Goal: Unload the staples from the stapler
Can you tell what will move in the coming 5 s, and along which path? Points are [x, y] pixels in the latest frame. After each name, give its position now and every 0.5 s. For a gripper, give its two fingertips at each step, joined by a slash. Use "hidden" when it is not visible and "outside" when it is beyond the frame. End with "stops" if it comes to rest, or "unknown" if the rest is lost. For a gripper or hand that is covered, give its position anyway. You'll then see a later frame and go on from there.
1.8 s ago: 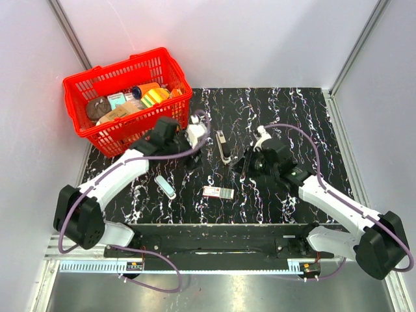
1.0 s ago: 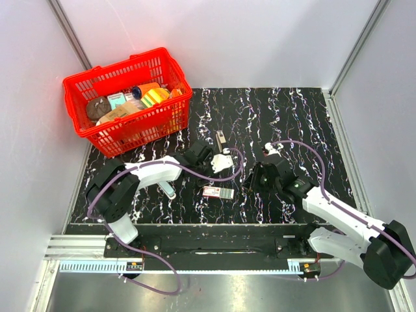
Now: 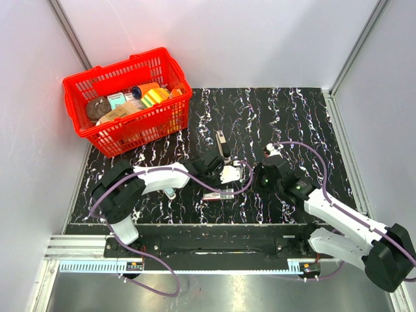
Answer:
left gripper: [212, 190]/[218, 187] [198, 166]/[205, 162] [176, 168]/[185, 162] [174, 174]/[183, 168] [174, 175]/[183, 170] [174, 175]/[183, 170] [174, 177]/[183, 171] [174, 177]/[183, 172] [174, 177]/[183, 172] [174, 182]/[185, 175] [175, 185]/[187, 180]
right gripper: [247, 189]/[248, 185] [233, 192]/[235, 190] [222, 196]/[225, 194] [221, 197]/[223, 195] [220, 197]/[223, 195] [220, 197]/[223, 195] [220, 197]/[223, 195] [220, 197]/[223, 195] [219, 196]/[224, 194] [225, 195]/[227, 190] [229, 195]/[230, 189]

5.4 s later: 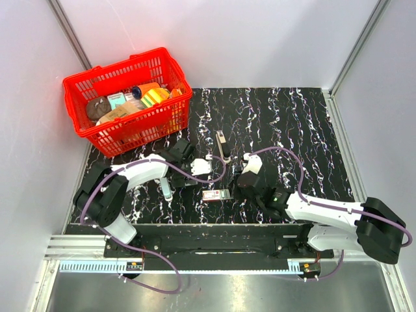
left gripper: [177, 187]/[189, 184] [178, 187]/[190, 185] [181, 188]/[192, 186] [183, 190]/[195, 186] [184, 191]/[195, 186] [182, 197]/[194, 194] [183, 198]/[195, 196] [184, 197]/[195, 194] [184, 194]/[195, 191] stops

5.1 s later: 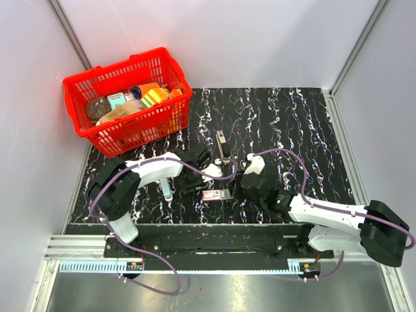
left gripper: [184, 193]/[193, 190] [185, 193]/[191, 190] [186, 191]/[189, 190] [191, 176]/[194, 174] [206, 156]/[208, 154] [211, 142]/[212, 141] [211, 138]/[211, 136] [210, 137]/[210, 135] [210, 138]/[210, 135] [209, 140]/[209, 136] [193, 136]/[195, 133]
right gripper: [231, 193]/[228, 185] [231, 193]/[228, 185] [231, 193]/[228, 185] [231, 192]/[227, 182] [222, 175]/[217, 166] [216, 161]/[212, 153] [213, 149]/[210, 143] [210, 143]/[208, 138] [207, 142]/[206, 140] [207, 145]/[206, 143] [216, 168]/[216, 166]

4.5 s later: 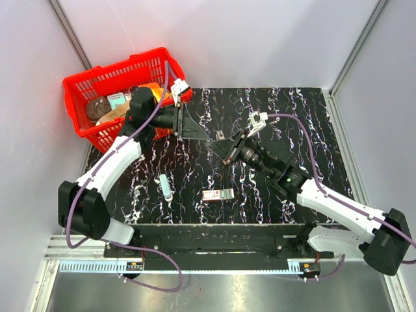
left gripper: [209, 140]/[209, 136] [192, 136]/[194, 133] [171, 156]/[181, 154] [175, 163]/[186, 162] [176, 163]/[187, 162] [176, 165]/[187, 163] [178, 169]/[189, 166] [180, 174]/[191, 169] [183, 184]/[195, 178] [184, 194]/[196, 189] [186, 196]/[198, 192]
right gripper: [207, 145]/[206, 143] [216, 169]/[216, 167] [228, 194]/[230, 192] [226, 195]/[229, 194] [226, 195]/[229, 194] [226, 195]/[229, 193] [230, 190]/[233, 189] [233, 185]/[237, 184] [237, 184]/[241, 183] [235, 196]/[237, 193] [235, 195]/[237, 193]

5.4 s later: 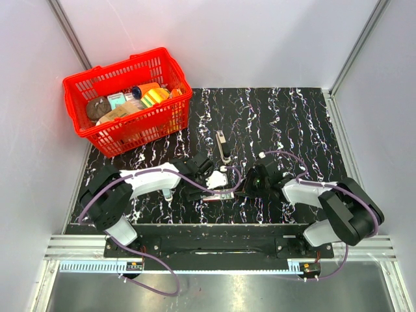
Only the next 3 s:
left gripper: [190, 201]/[202, 196] [192, 200]/[203, 195] [194, 200]/[206, 194] [195, 200]/[207, 194] [195, 200]/[207, 194] [194, 189]/[205, 184] [148, 157]/[160, 151]
right gripper: [234, 194]/[236, 192] [232, 195]/[234, 192] [230, 196]/[232, 193] [222, 197]/[224, 194] [220, 197]/[222, 194] [228, 196]/[229, 192] [229, 167]/[233, 155]

